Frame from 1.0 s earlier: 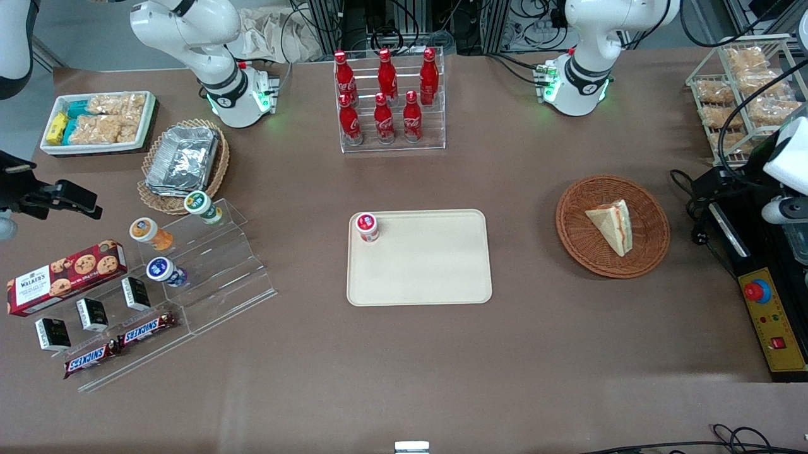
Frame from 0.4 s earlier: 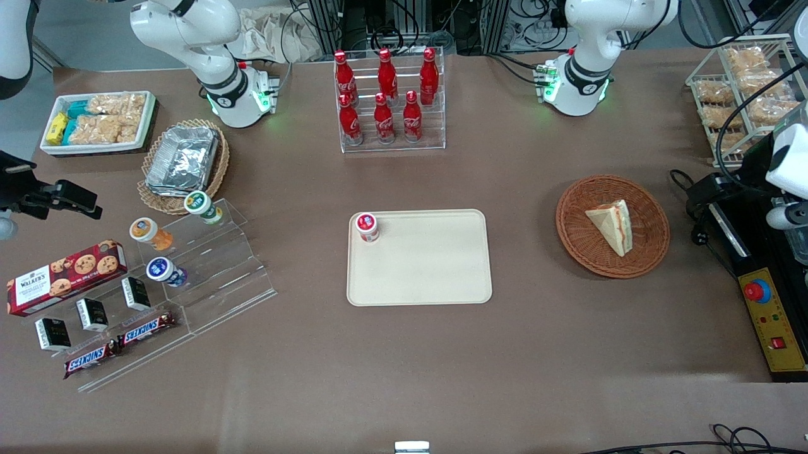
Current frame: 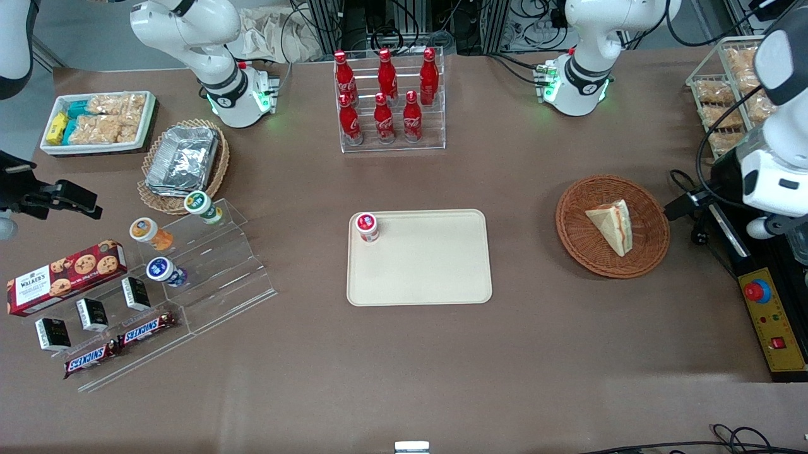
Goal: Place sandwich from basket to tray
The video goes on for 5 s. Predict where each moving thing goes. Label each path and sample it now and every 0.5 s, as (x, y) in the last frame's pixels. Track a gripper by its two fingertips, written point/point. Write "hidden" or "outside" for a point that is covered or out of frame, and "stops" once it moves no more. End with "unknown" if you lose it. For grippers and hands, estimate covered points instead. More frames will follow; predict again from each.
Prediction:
triangular sandwich: (612, 226) (612, 226) (612, 226) (613, 227) (613, 229) (628, 223) (668, 195) (624, 210) (552, 239) (480, 268) (475, 269)
gripper: (668, 218)/(707, 198) (636, 218)/(665, 197) (617, 227)/(642, 207) (604, 230)/(627, 212) (610, 229)/(620, 220) (623, 221)/(629, 217) (666, 188)/(676, 185) (614, 179)/(625, 177) (489, 228)/(498, 227) (476, 256)/(483, 256) (465, 260)/(476, 260)

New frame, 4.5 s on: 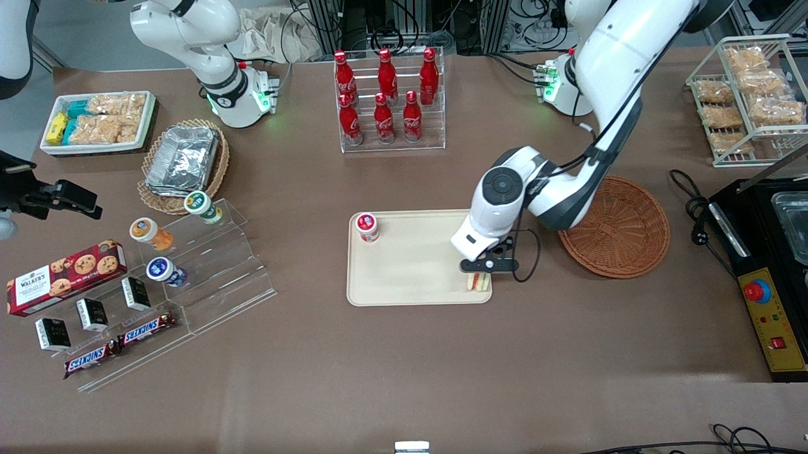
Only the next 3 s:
gripper: (475, 256)/(483, 256) (465, 260)/(477, 260) (454, 259)/(487, 258) (458, 266)/(492, 264) (482, 257)/(520, 248) (583, 217)/(629, 209) (662, 188)/(714, 189)

